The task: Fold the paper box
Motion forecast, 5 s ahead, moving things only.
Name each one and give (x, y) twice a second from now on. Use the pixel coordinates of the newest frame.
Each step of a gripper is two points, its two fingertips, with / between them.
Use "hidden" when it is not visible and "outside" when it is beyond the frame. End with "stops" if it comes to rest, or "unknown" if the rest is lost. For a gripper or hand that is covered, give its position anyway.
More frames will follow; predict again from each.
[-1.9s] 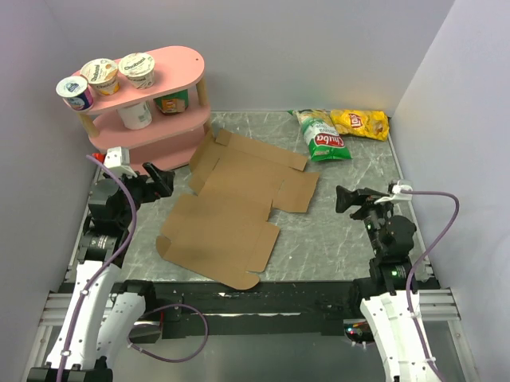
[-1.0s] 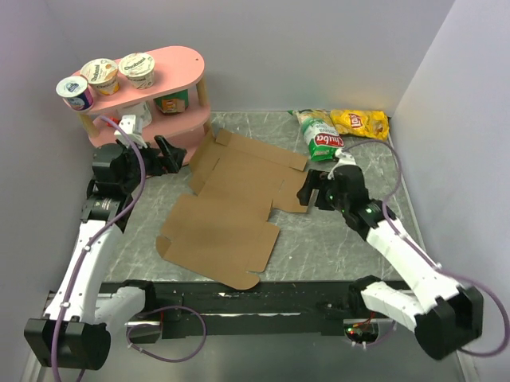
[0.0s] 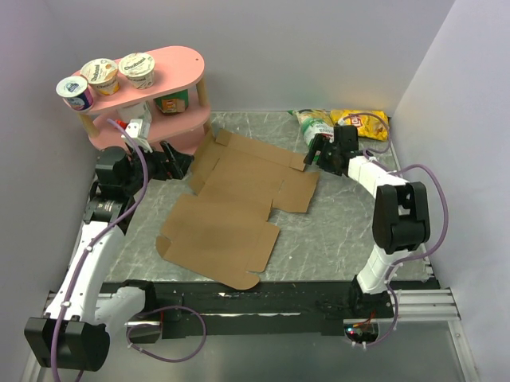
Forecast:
brown cardboard box: (234, 206) (234, 206) (234, 206) (235, 205) (235, 205) (235, 210) (245, 206) (254, 206) (250, 209) (247, 210) (247, 212)
robot's left gripper: (169, 154)/(192, 156) (171, 155)/(194, 157) (173, 155)/(195, 158) (174, 156)/(196, 158) (175, 157)/(196, 159) (176, 158)/(198, 159) (182, 158)/(202, 161) (187, 135)/(205, 145) (191, 127)/(208, 140) (197, 126)/(214, 135) (210, 117)/(226, 128)
robot's right gripper: (306, 160)/(326, 168) (301, 160)/(317, 167) (290, 158)/(306, 165) (290, 153)/(300, 158) (290, 153)/(293, 153) (293, 157)/(293, 157) (307, 148)/(307, 148) (322, 155)/(322, 155) (318, 163)/(318, 163) (318, 167)/(318, 167) (318, 169)/(318, 169)

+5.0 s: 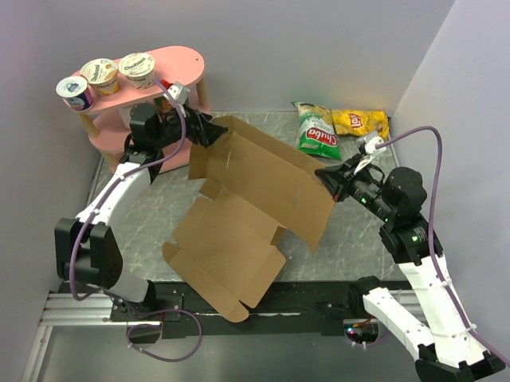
brown cardboard box: (247, 213) (248, 215) (248, 223) (249, 236) (249, 240) (249, 242) (249, 241) (241, 244) stops
robot's left gripper: (211, 117)/(227, 128) (228, 124)/(229, 124) (230, 131)/(230, 131) (219, 161)/(219, 161) (213, 170)/(213, 170) (211, 173)/(211, 173) (209, 176)/(210, 176) (188, 193)/(213, 194) (185, 216)/(203, 211) (198, 215)/(211, 213) (212, 214)/(222, 216)
robot's right gripper: (318, 169)/(318, 169) (317, 169)/(317, 169) (315, 168)/(316, 168) (304, 177)/(325, 180) (286, 179)/(310, 166) (254, 183)/(268, 161) (252, 181)/(253, 178) (254, 185)/(254, 185) stops

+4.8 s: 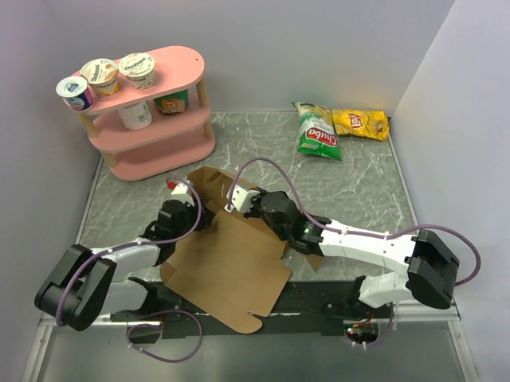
robot's left gripper: (204, 213)/(214, 213) (218, 216)/(227, 218) (197, 203)/(221, 204) (172, 154)/(193, 152) (182, 164)/(200, 158) (200, 175)/(216, 171) (208, 189)/(224, 189) (203, 188)/(220, 190) (195, 191)/(213, 191) (194, 196)/(212, 193) (192, 195)/(210, 192)
robot's right gripper: (257, 188)/(257, 188) (257, 187)/(257, 187) (261, 186)/(261, 186) (269, 185)/(269, 185) (266, 189)/(266, 189) (266, 190)/(266, 190) (265, 188)/(265, 188) (265, 189)/(265, 189) (260, 196)/(260, 196) (252, 188)/(252, 188) (250, 184)/(250, 184)

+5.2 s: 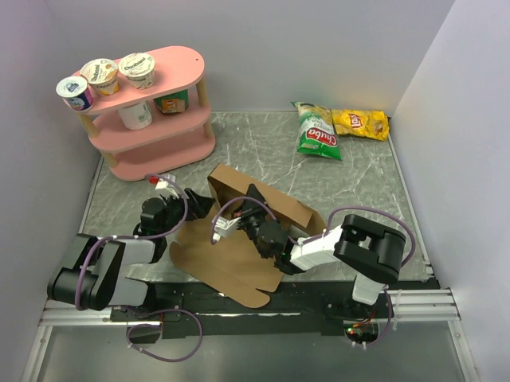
robot's left gripper: (196, 200)/(214, 199) (202, 191)/(219, 195) (214, 187)/(227, 193) (219, 182)/(227, 185) (221, 182)/(226, 183) (219, 182)/(223, 183) (217, 183)/(221, 183) (206, 186)/(226, 187) (204, 189)/(225, 192) (215, 190)/(229, 192) (219, 190)/(225, 190)

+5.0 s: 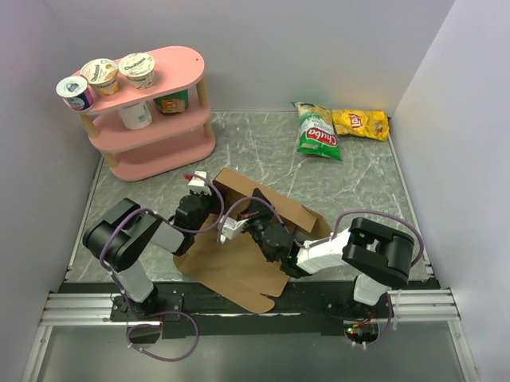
robot's left gripper: (219, 190)/(225, 190) (217, 190)/(224, 190) (206, 191)/(226, 190) (203, 196)/(224, 196) (196, 174)/(216, 173) (213, 170)/(230, 168) (217, 171)/(229, 170) (222, 171)/(228, 170) (223, 175)/(227, 175) stops
robot's right gripper: (255, 189)/(255, 189) (255, 189)/(255, 189) (257, 190)/(257, 189) (255, 206)/(263, 190) (249, 220)/(265, 200) (247, 208)/(273, 190) (257, 207)/(282, 195) (260, 204)/(284, 194) (260, 203)/(285, 193) (281, 207)/(309, 199) (282, 219)/(305, 221)

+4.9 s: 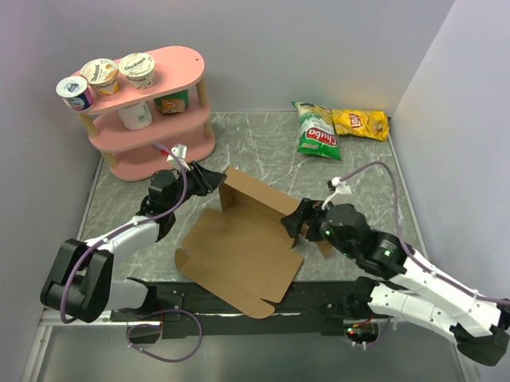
brown cardboard box: (249, 241) (249, 241) (250, 241) (252, 237) (256, 229) (257, 227) (256, 228) (254, 228) (252, 229) (249, 229) (245, 230)
robot's left gripper: (220, 175)/(224, 174) (220, 176)/(224, 175) (217, 178)/(221, 178) (214, 179)/(218, 178) (206, 174)/(211, 172) (206, 170)/(211, 169) (207, 170)/(212, 168) (208, 170)/(213, 168) (206, 166)/(211, 165) (206, 166)/(211, 165) (214, 168)/(219, 167)
robot's right gripper: (283, 219)/(306, 219) (286, 211)/(306, 217) (280, 196)/(297, 204) (280, 189)/(292, 197) (296, 183)/(318, 188) (292, 211)/(308, 211) (289, 208)/(298, 208) (278, 216)/(297, 216) (269, 240)/(289, 227) (303, 162)/(328, 161) (311, 190)/(326, 200)

